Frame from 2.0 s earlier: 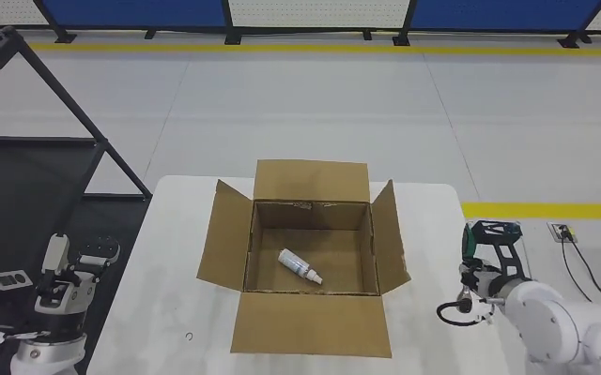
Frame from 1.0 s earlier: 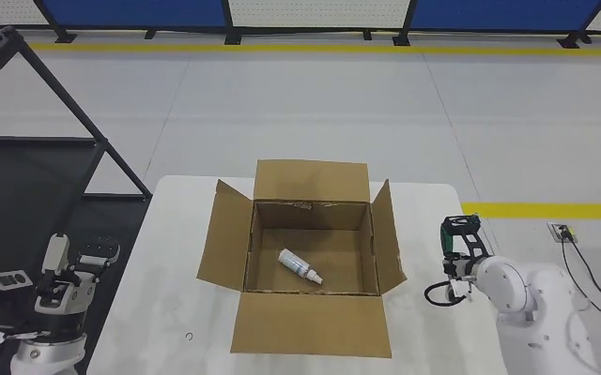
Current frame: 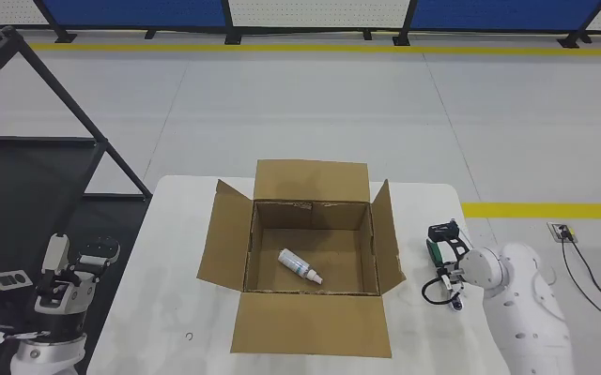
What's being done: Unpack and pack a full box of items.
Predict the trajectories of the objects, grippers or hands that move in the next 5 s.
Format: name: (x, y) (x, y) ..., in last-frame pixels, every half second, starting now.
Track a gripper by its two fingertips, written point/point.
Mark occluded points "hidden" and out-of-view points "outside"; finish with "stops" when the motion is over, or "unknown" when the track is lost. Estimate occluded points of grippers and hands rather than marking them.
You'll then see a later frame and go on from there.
small white bottle: (300, 266) (300, 266) (300, 266) (300, 266) (300, 266) (300, 266) (300, 266) (299, 265) (298, 261) (297, 257) (315, 242)
robot's left gripper: (105, 239)/(56, 238) (105, 239)/(56, 238) (105, 239)/(56, 238) (105, 239)/(56, 238) (105, 239)/(56, 238) (106, 238)/(57, 237) (84, 246)/(28, 246) (82, 244)/(25, 245) (79, 245)/(22, 244) (79, 244)/(22, 244) (82, 244)/(27, 244)
robot's right gripper: (439, 275)/(445, 274) (434, 272)/(454, 269) (425, 242)/(458, 234) (376, 234)/(415, 208) (343, 241)/(397, 198) (331, 246)/(383, 201) (279, 254)/(316, 207) (277, 277)/(310, 236) (283, 278)/(316, 239) (289, 277)/(310, 252) (284, 245)/(292, 237)

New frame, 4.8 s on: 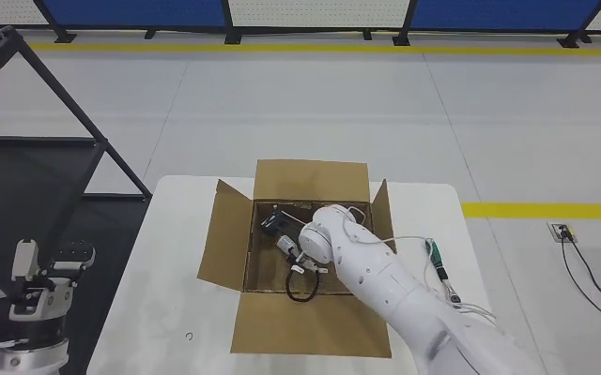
small white bottle: (296, 255) (344, 222) (393, 189) (414, 226) (425, 270) (424, 273) (424, 274) (420, 275) stops
robot's left gripper: (79, 244)/(23, 244) (90, 241)/(36, 241) (104, 237)/(56, 235) (108, 236)/(61, 233) (125, 232)/(85, 227) (118, 233)/(77, 229) (120, 234)/(78, 229) (117, 234)/(75, 231) (114, 235)/(69, 233) (109, 238)/(64, 237) (104, 240)/(58, 238)
robot's right gripper: (290, 258)/(298, 250) (277, 226)/(285, 218) (359, 182)/(374, 174) (428, 225)/(442, 224) (413, 273)/(424, 274) (415, 274)/(425, 275) (413, 271)/(432, 275) (411, 273)/(434, 277) (420, 249)/(445, 253) (422, 229)/(471, 236) (422, 229)/(471, 236)

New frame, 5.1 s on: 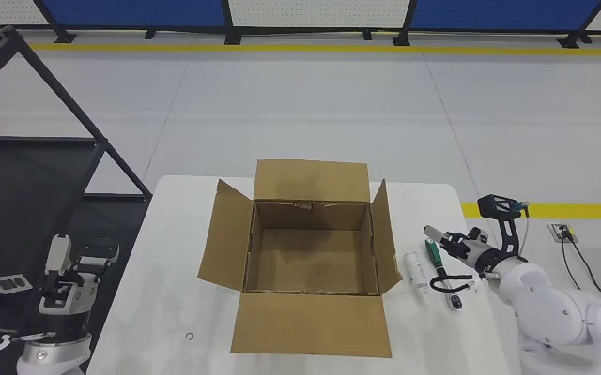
open cardboard box: (311, 253) (311, 253) (311, 253) (311, 253) (311, 253) (304, 253) (298, 254) stops
robot's left gripper: (104, 240)/(58, 238) (104, 240)/(58, 238) (104, 240)/(58, 238) (102, 240)/(55, 238) (109, 238)/(67, 234) (105, 241)/(62, 236) (104, 242)/(61, 238) (109, 241)/(67, 236) (111, 240)/(71, 235) (109, 242)/(68, 237) (106, 242)/(63, 237)
robot's right gripper: (422, 229)/(471, 236) (422, 229)/(471, 236) (420, 230)/(470, 236) (401, 242)/(418, 242) (384, 252)/(384, 252) (367, 254)/(367, 253) (369, 245)/(369, 245) (411, 251)/(430, 247) (403, 277)/(445, 261) (399, 283)/(436, 268) (406, 279)/(425, 272)

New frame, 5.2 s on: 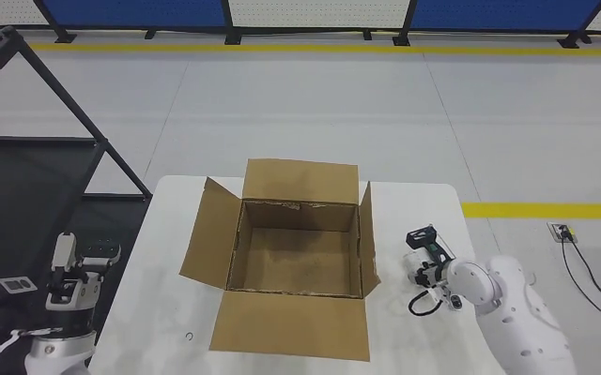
open cardboard box: (295, 254) (295, 254) (295, 254) (295, 254) (296, 254) (306, 254) (324, 256) (326, 258) (335, 261) stops
small white bottle: (417, 276) (405, 244) (393, 212) (355, 217) (318, 231) (311, 236) (303, 228) (341, 222) (402, 224) (434, 236) (429, 247)
robot's left gripper: (105, 241)/(63, 236) (106, 239)/(64, 233) (92, 240)/(41, 236) (74, 247)/(16, 244) (72, 248)/(15, 245) (85, 244)/(33, 239) (79, 248)/(25, 243) (97, 242)/(49, 236) (113, 237)/(70, 230) (117, 238)/(76, 231) (117, 240)/(78, 233)
robot's right gripper: (408, 278)/(425, 272) (423, 237)/(438, 233) (396, 204)/(411, 194) (315, 235)/(327, 220) (309, 234)/(321, 222) (300, 244)/(312, 230) (285, 237)/(296, 222) (325, 226)/(340, 212) (387, 228)/(407, 218) (421, 239)/(441, 234) (417, 249)/(434, 248)

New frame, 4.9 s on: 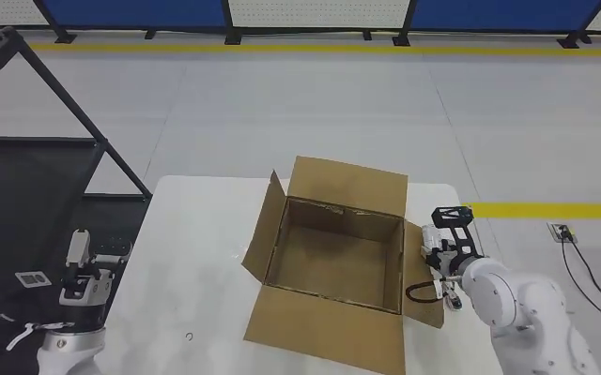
open cardboard box: (335, 261) (324, 259) (318, 258) (315, 258) stops
small white bottle: (433, 248) (415, 244) (410, 239) (409, 234) (399, 229) (353, 229) (318, 252) (310, 257) (309, 258) (304, 265) (299, 271)
robot's left gripper: (117, 239)/(78, 233) (113, 242)/(73, 236) (111, 244)/(69, 238) (108, 244)/(65, 238) (107, 241)/(64, 235) (101, 243)/(54, 237) (95, 245)/(47, 240) (96, 245)/(49, 239) (101, 242)/(55, 237) (103, 242)/(58, 237) (110, 241)/(68, 234)
robot's right gripper: (421, 250)/(439, 248) (402, 245)/(419, 243) (391, 242)/(407, 238) (388, 241)/(404, 237) (395, 224)/(412, 220) (334, 233)/(348, 221) (306, 261)/(315, 249) (302, 265)/(314, 250) (301, 261)/(315, 243) (306, 246)/(321, 226) (354, 229)/(387, 201)

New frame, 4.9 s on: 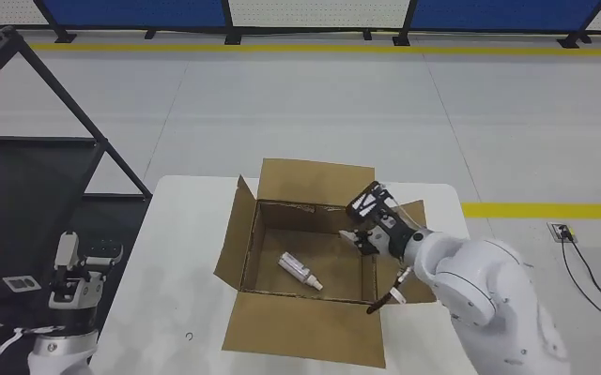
green-handled ratchet wrench: hidden (443, 275) (443, 275) (443, 275) (443, 275) (443, 275) (448, 266) (456, 252) (445, 238) (407, 225) (352, 229)
robot's left gripper: (108, 241)/(66, 235) (124, 235)/(85, 226) (136, 229)/(102, 219) (137, 230)/(104, 220) (132, 233)/(98, 224) (129, 234)/(94, 225) (129, 235)/(92, 226) (126, 235)/(89, 227) (128, 234)/(91, 227) (123, 236)/(82, 229) (105, 242)/(59, 236)
robot's right gripper: (337, 238)/(368, 207) (433, 222)/(473, 211) (439, 262)/(474, 258) (430, 275)/(456, 271) (430, 274)/(454, 269) (430, 275)/(450, 271) (435, 275)/(444, 274) (443, 265)/(446, 264) (461, 224)/(463, 224) (421, 203)/(424, 201) (336, 224)/(338, 221)

